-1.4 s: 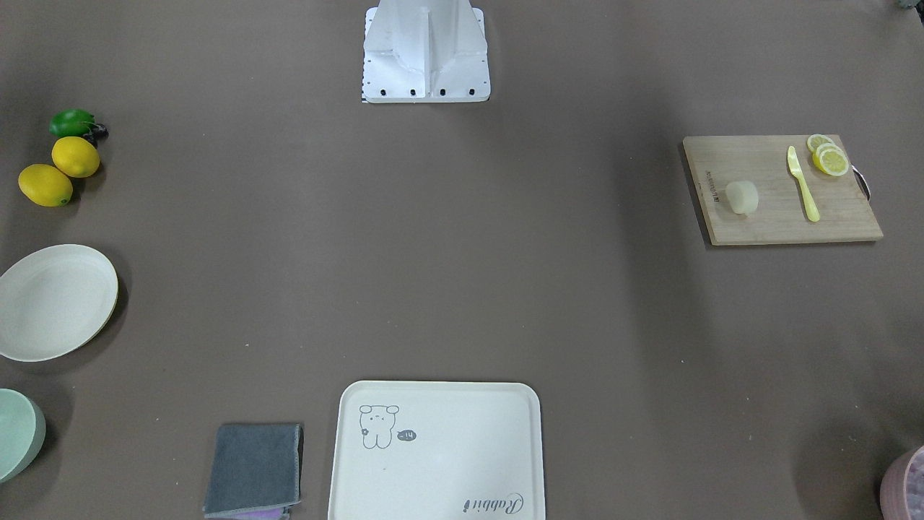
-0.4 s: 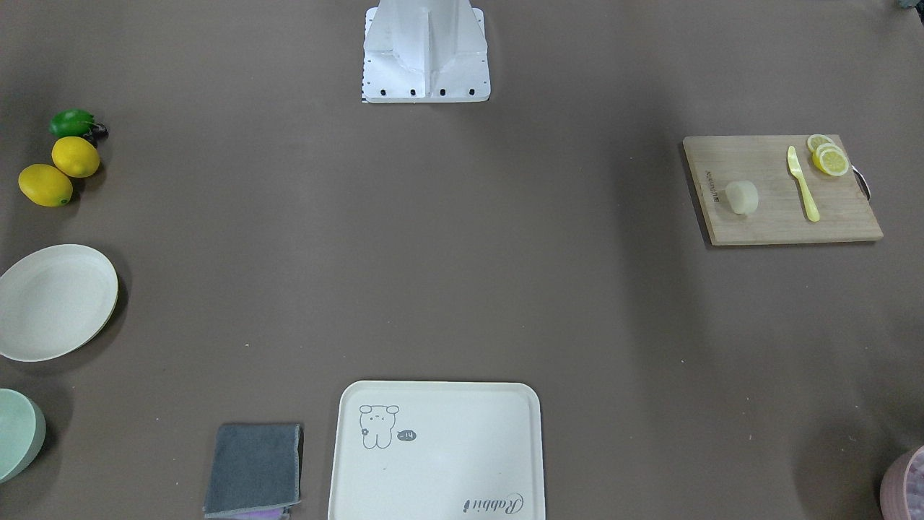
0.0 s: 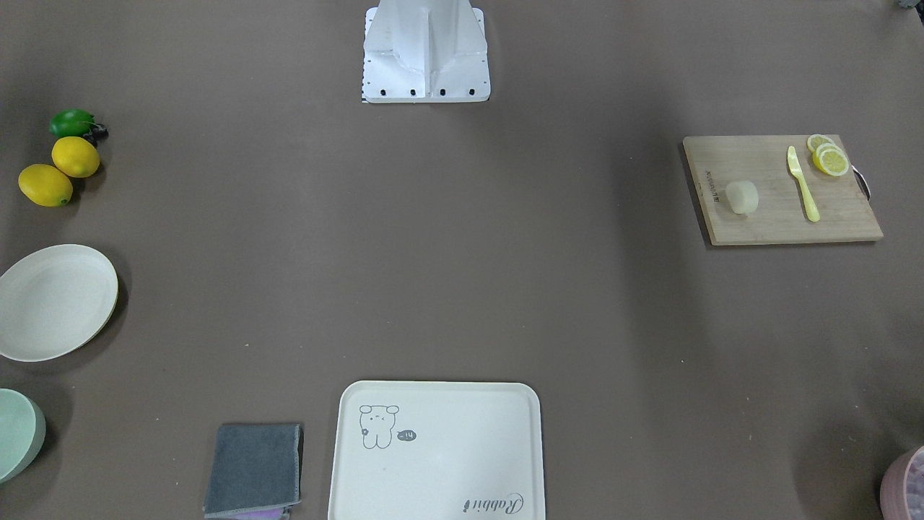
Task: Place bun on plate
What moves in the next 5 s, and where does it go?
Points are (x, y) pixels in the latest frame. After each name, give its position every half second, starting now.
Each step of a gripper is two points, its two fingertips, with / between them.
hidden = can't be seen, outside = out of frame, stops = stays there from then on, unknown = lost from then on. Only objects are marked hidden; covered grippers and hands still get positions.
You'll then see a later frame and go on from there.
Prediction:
round white plate: (52, 302) (52, 302) (52, 302) (52, 302) (52, 302) (52, 302) (52, 302) (56, 299) (65, 294) (87, 285) (137, 269)
robot's right gripper: outside outside outside outside outside outside (15, 281)/outside (24, 281)/outside (16, 286)/(8, 287) (10, 284)/(7, 284) (29, 270)/(27, 270)

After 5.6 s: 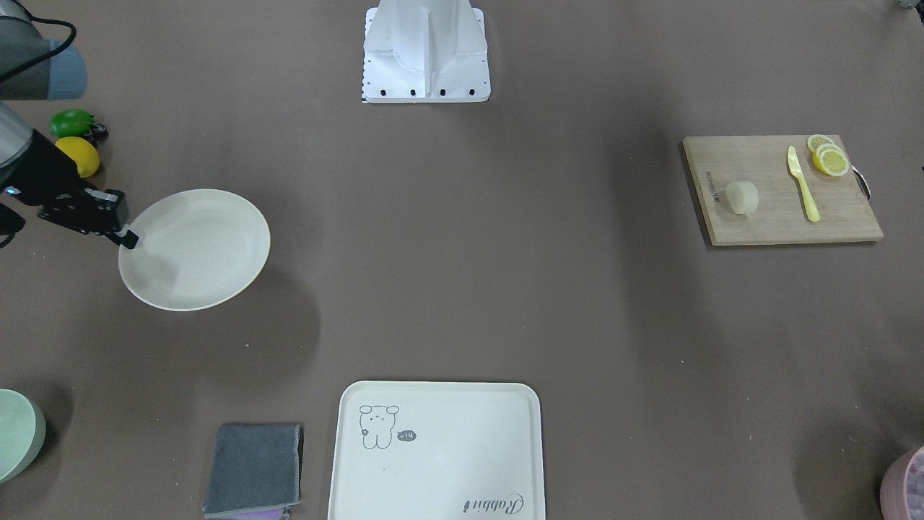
round white plate: (193, 250) (275, 243) (357, 235) (437, 228) (437, 237) (437, 246) stops
small white bun: (742, 196) (742, 196) (742, 196) (742, 196) (742, 196) (742, 196) (743, 196) (744, 196) (742, 199) (734, 205) (726, 212)
robot's left gripper: outside (921, 210)/(870, 196) (880, 223)/(828, 215) (840, 226)/(790, 220) (823, 224)/(775, 217) (804, 213)/(758, 207) (782, 200)/(736, 195) (770, 198)/(728, 194) (754, 200)/(738, 199) (751, 202)/(738, 200) (743, 208)/(729, 206)
robot's right gripper: (140, 245)/(138, 245) (272, 237)/(270, 237) (348, 212)/(346, 212) (386, 220)/(383, 219) (389, 232)/(387, 232) (394, 241)/(363, 238) (384, 250)/(336, 243) (376, 249)/(328, 243) (349, 257)/(299, 251) (263, 279)/(211, 274) (137, 285)/(79, 285)

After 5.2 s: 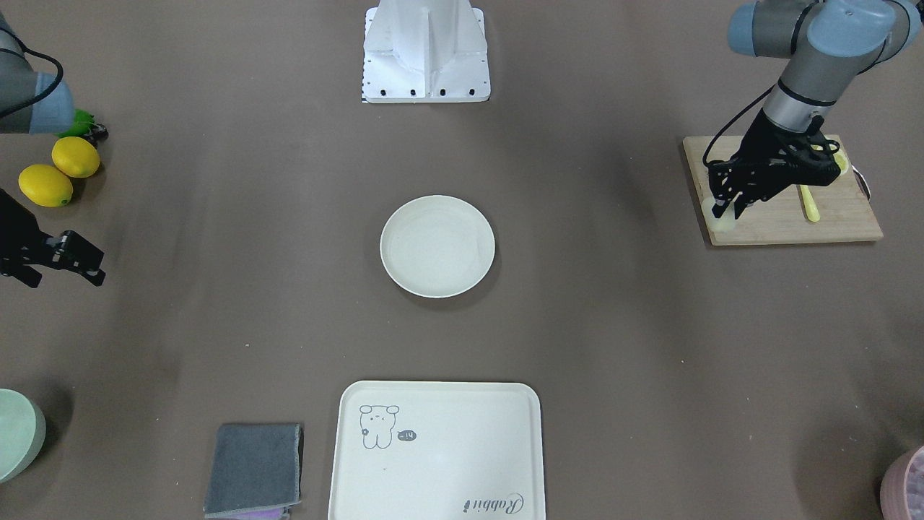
small white bun: (723, 214) (611, 222) (514, 224) (459, 222) (447, 234) (443, 233) stops
robot's left gripper: (730, 216)/(716, 215) (636, 229)/(620, 229) (519, 225)/(503, 226) (464, 224)/(448, 225) (452, 235)/(435, 235) (450, 232)/(429, 232) (470, 234)/(419, 233) (588, 247)/(531, 248) (766, 251)/(702, 254) outside/(875, 234) outside
robot's right gripper: (101, 281)/(42, 282) (7, 258)/outside outside outside outside outside outside outside outside outside outside

